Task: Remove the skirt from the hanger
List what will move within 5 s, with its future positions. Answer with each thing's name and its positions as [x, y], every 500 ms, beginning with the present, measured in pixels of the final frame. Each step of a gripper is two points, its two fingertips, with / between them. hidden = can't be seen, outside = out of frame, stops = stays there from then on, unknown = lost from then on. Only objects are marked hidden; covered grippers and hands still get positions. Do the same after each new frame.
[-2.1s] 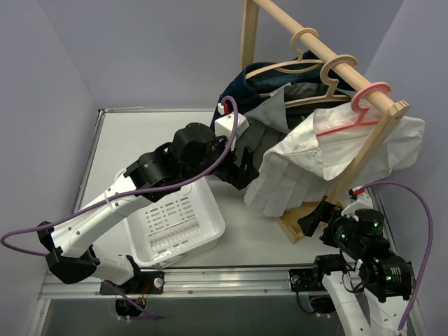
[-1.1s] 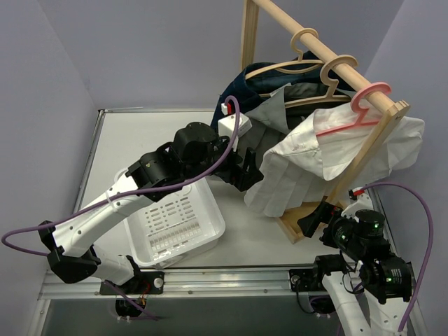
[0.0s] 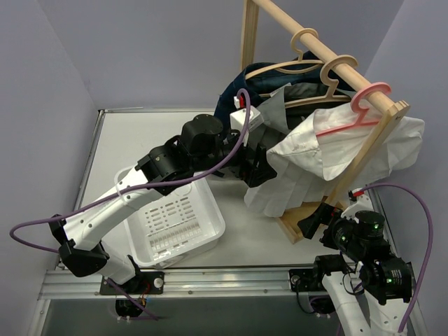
white pleated skirt: [329, 155] [329, 155] [330, 155] [325, 153] [319, 143] [311, 149] [277, 168] [249, 186] [243, 193] [240, 199] [243, 205]
pink plastic hanger: [356, 127] [356, 127] [354, 126] [347, 119] [336, 109] [325, 115] [289, 136] [264, 152] [258, 160] [258, 168] [267, 176]
grey pleated skirt: [298, 132] [298, 132] [298, 132] [298, 132] [298, 132] [298, 131] [298, 129] [299, 127] [300, 125] stops
beige hanger: [324, 99] [324, 99] [324, 99] [324, 100] [322, 101] [322, 101] [322, 100] [322, 98] [323, 91] [324, 86] [324, 86]
robot's left gripper: [258, 156]/[277, 174] [271, 143]/[287, 166] [287, 150]/[300, 169] [291, 156]/[292, 158] [283, 150]/[285, 153] [270, 160]/[271, 162] [237, 178]/[239, 180] [218, 192]/[219, 194] [212, 196]/[214, 198] [211, 205]/[213, 206] [220, 208]/[222, 210]
robot's right gripper: [301, 222]/[324, 229] [301, 223]/[324, 230] [301, 224]/[325, 231] [302, 223]/[325, 230] [304, 221]/[328, 228] [304, 221]/[328, 228] [302, 220]/[326, 225] [299, 205]/[322, 210] [315, 174]/[338, 187] [315, 168]/[339, 182] [303, 183]/[325, 188]

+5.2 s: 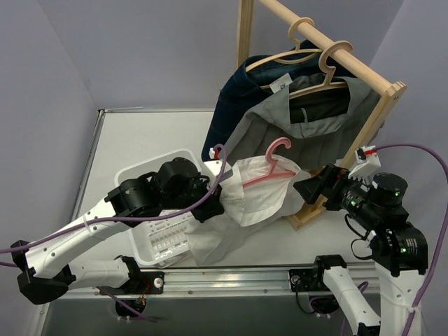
white pleated skirt: [244, 207] [250, 206] [254, 210] [256, 211] [255, 212] [255, 214] stops
pink plastic hanger: [270, 179] [277, 180] [283, 182] [286, 182] [289, 185] [290, 190] [290, 192] stops
robot's left gripper: [222, 209]/[224, 211] [230, 210]/[232, 212] [237, 212]/[238, 214] [243, 212]/[244, 213] [244, 214]/[245, 215] [233, 194]/[248, 211] [237, 184]/[257, 199] [241, 173]/[262, 185] [249, 174]/[265, 182] [257, 180]/[258, 180] [246, 177]/[246, 178]
robot's right gripper: [296, 184]/[317, 187] [287, 165]/[301, 166] [282, 167]/[295, 168] [278, 171]/[288, 172] [285, 173]/[286, 173] [291, 177]/[292, 177] [291, 181]/[292, 181] [291, 182]/[293, 183] [292, 183]/[293, 184] [292, 183]/[294, 183] [295, 181]/[297, 182]

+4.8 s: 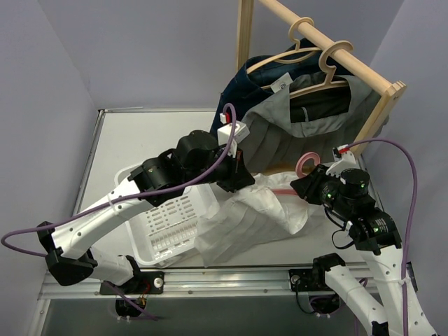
white pleated skirt: [253, 218] [253, 214] [254, 220] [252, 222] [246, 217] [205, 190] [155, 176] [125, 163] [137, 164] [182, 176] [180, 195]
pink plastic hanger: [291, 195] [288, 193] [283, 191] [278, 188] [281, 182] [298, 187] [302, 199] [300, 201] [299, 203] stops
robot's left gripper: [254, 180]/[254, 180] [233, 181]/[234, 181] [224, 199]/[224, 199] [224, 210]/[224, 210] [226, 195]/[226, 196] [172, 122]/[172, 122] [132, 99]/[132, 99] [96, 79]/[97, 79] [101, 97]/[101, 97] [192, 122]/[193, 122] [134, 157]/[134, 157]
robot's right gripper: [294, 182]/[295, 183] [296, 180]/[297, 180] [299, 177]/[301, 178] [295, 170]/[296, 171] [296, 152]/[297, 153] [314, 157]/[314, 157] [310, 163]/[310, 163] [307, 165]/[307, 165] [305, 166]/[305, 166] stops

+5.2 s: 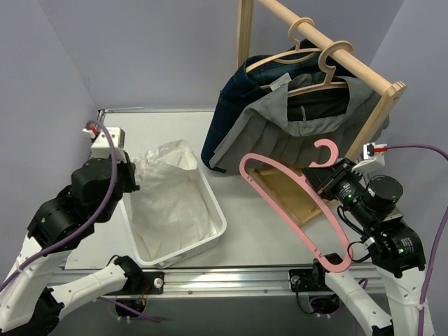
white pleated skirt: [171, 202] [171, 217] [171, 215] [172, 212] stops
pink plastic hanger: [300, 206] [296, 204] [292, 200] [289, 197] [291, 195] [294, 196] [297, 196] [289, 193] [264, 178] [283, 160] [311, 135]
beige hanger: [324, 85] [324, 85] [327, 85] [332, 84] stops
robot's left gripper: [135, 164]/[135, 164] [154, 193]/[171, 193] [187, 177]/[214, 188] [250, 208]/[267, 240] [271, 205]/[288, 240] [291, 212]/[305, 247] [295, 201]/[312, 232] [288, 209]/[289, 210] [249, 193]/[250, 195] [259, 170]/[260, 172] [293, 141]/[294, 142]
robot's right gripper: [305, 169]/[305, 169] [298, 168]/[298, 168] [292, 167]/[293, 167] [297, 170]/[297, 170] [303, 173]/[303, 173] [308, 173]/[308, 173] [311, 174]/[311, 175] [307, 174]/[311, 178] [309, 188]/[318, 195] [324, 208]/[324, 208] [325, 208]/[325, 208]

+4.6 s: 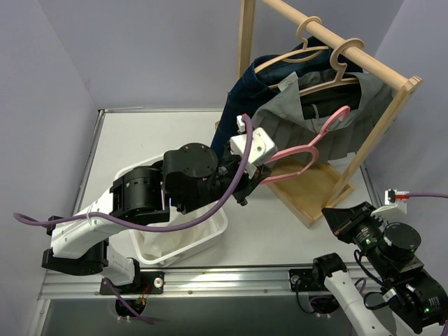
pink plastic hanger: [293, 158] [317, 127] [333, 116] [359, 114] [360, 119] [358, 118] [358, 120] [355, 122] [360, 118] [358, 123] [360, 123]
grey pleated skirt: [307, 122] [307, 122] [307, 122] [307, 122] [307, 122] [307, 122] [306, 122] [297, 125] [282, 129] [284, 124] [308, 121]
beige hanger: [334, 83] [334, 83] [334, 83] [334, 83] [334, 83] [334, 83] [334, 83] [328, 82] [317, 81] [321, 78] [332, 80]
robot's left gripper: [269, 169]/[270, 170] [298, 132]/[299, 133] [308, 123]/[309, 124] [300, 127]/[321, 151] [251, 95]/[275, 122] [257, 101]/[273, 129] [272, 104]/[286, 131] [279, 119]/[287, 130] [274, 100]/[275, 100] [281, 97]/[282, 99] [300, 120]/[302, 122]
robot's right gripper: [324, 209]/[324, 209] [328, 204]/[328, 204] [334, 203]/[334, 203] [331, 204]/[331, 204] stops

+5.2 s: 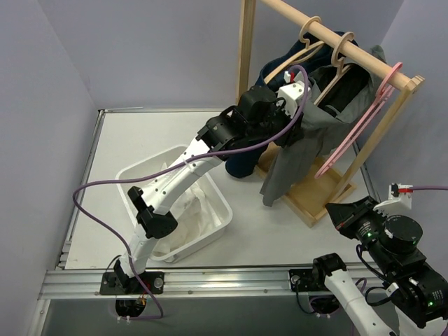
pink plastic hanger: [361, 123] [360, 122] [363, 122] [364, 123] [363, 123] [365, 123] [362, 123] [364, 123] [365, 122] [376, 117] [389, 111]
grey pleated skirt: [318, 120] [318, 116] [318, 114] [301, 119] [306, 114] [283, 146] [255, 183] [254, 192] [252, 195] stops
beige hanger: [337, 81] [333, 77] [331, 75] [322, 71] [323, 66] [300, 105] [272, 149] [273, 160] [270, 165] [275, 165] [282, 167]
robot's left gripper: [297, 130]/[304, 136] [294, 122]/[306, 132] [298, 123]/[299, 124] [287, 111]/[288, 112] [287, 111]/[288, 112] [259, 142]/[260, 143] [233, 179]/[234, 180] [230, 189]/[231, 190] [224, 192]/[225, 193] [234, 188]/[235, 189] [243, 191]/[244, 192]
robot's right gripper: [328, 204]/[328, 204] [331, 203]/[331, 203] [329, 203]/[329, 203] [325, 200]/[325, 200] [326, 199]/[326, 199] [328, 198]/[328, 199] [317, 187]/[322, 188] [310, 166]/[314, 165] [299, 148]/[304, 150] [295, 146]/[302, 148] [280, 153]/[285, 154]

